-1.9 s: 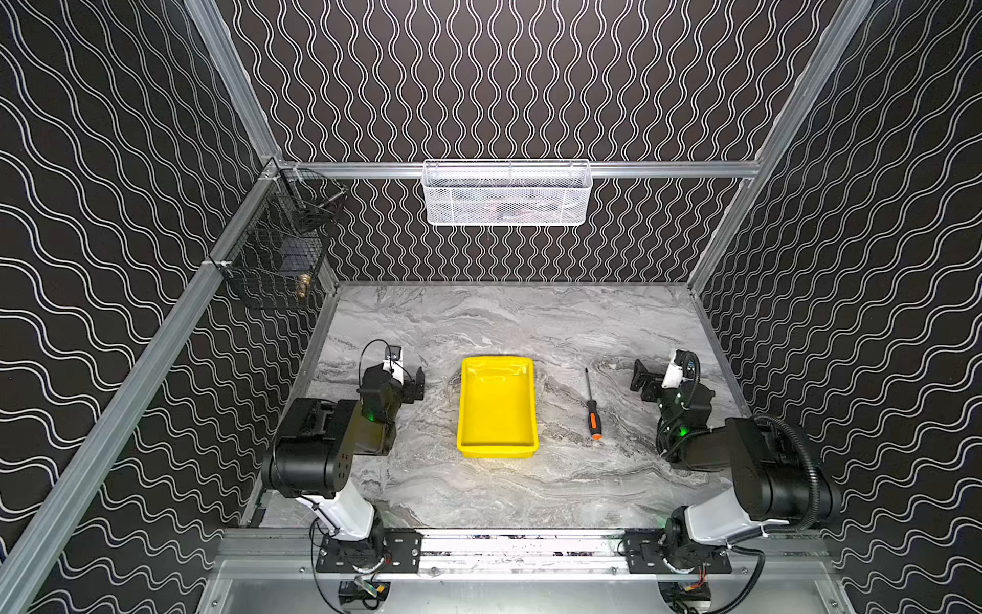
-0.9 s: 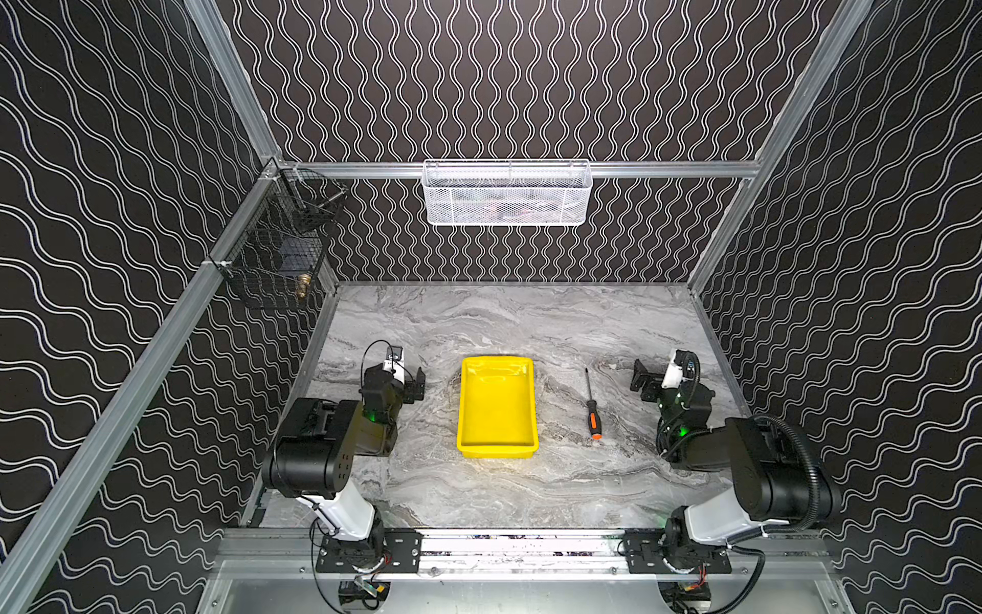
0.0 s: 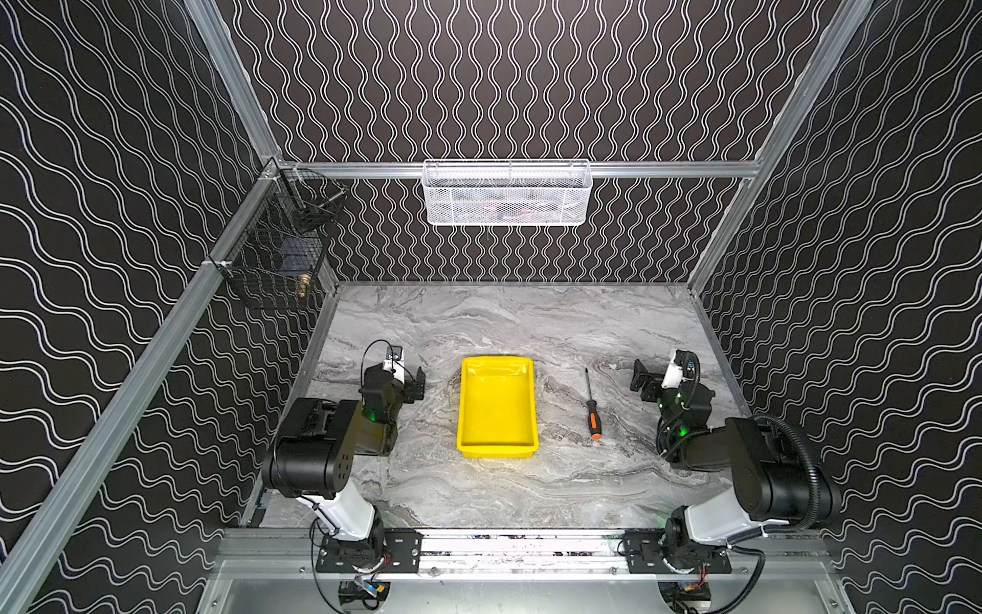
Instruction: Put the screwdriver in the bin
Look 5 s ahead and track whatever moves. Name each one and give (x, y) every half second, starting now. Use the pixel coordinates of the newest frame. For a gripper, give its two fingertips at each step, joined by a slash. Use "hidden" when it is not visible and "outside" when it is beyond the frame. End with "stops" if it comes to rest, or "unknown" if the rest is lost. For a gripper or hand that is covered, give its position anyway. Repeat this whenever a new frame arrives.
black and orange screwdriver: (592, 408) (592, 408) (592, 408) (592, 408) (592, 408) (592, 407) (590, 399) (549, 375) (512, 386) (503, 402) (504, 407)
left gripper: (384, 365)/(422, 368) (371, 347)/(416, 347) (384, 295)/(405, 292) (422, 314)/(432, 326) (432, 320)/(438, 337) (431, 319)/(437, 336) (430, 319)/(436, 336) (426, 318)/(434, 334) (421, 323)/(429, 338) stops
right gripper: (637, 361)/(674, 358) (648, 335)/(686, 336) (648, 312)/(664, 304) (600, 382)/(617, 379) (584, 418)/(603, 417) (586, 422)/(600, 422) (585, 412)/(596, 412) (551, 397)/(562, 394) (519, 409)/(528, 402) (508, 421)/(518, 413) (508, 424)/(518, 416)

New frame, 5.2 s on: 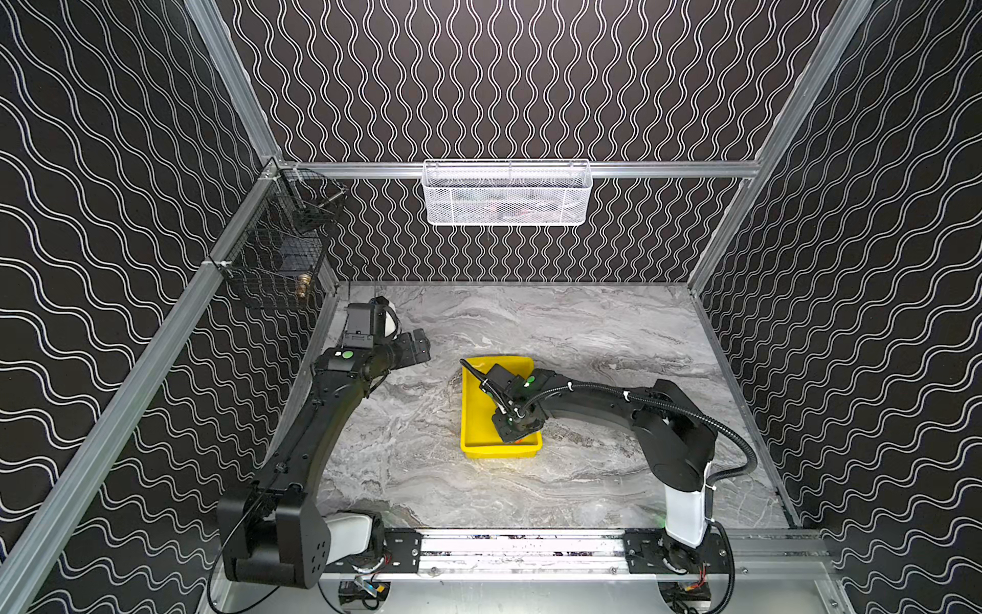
left gripper: (422, 330)/(430, 345) (424, 330)/(431, 345) (422, 333)/(430, 348) (423, 332)/(430, 347) (422, 329)/(430, 344) (411, 329)/(421, 346) (380, 348)/(403, 362) (350, 364)/(398, 356) (369, 368)/(413, 368) (379, 367)/(420, 369) (383, 365)/(421, 368)
right gripper: (508, 425)/(519, 418) (502, 424)/(522, 411) (526, 361)/(541, 355) (561, 337)/(574, 330) (592, 330)/(604, 321) (615, 324)/(627, 314) (635, 337)/(649, 326) (628, 355)/(653, 352) (628, 355)/(660, 355) (633, 365)/(667, 363) (636, 370)/(672, 369)

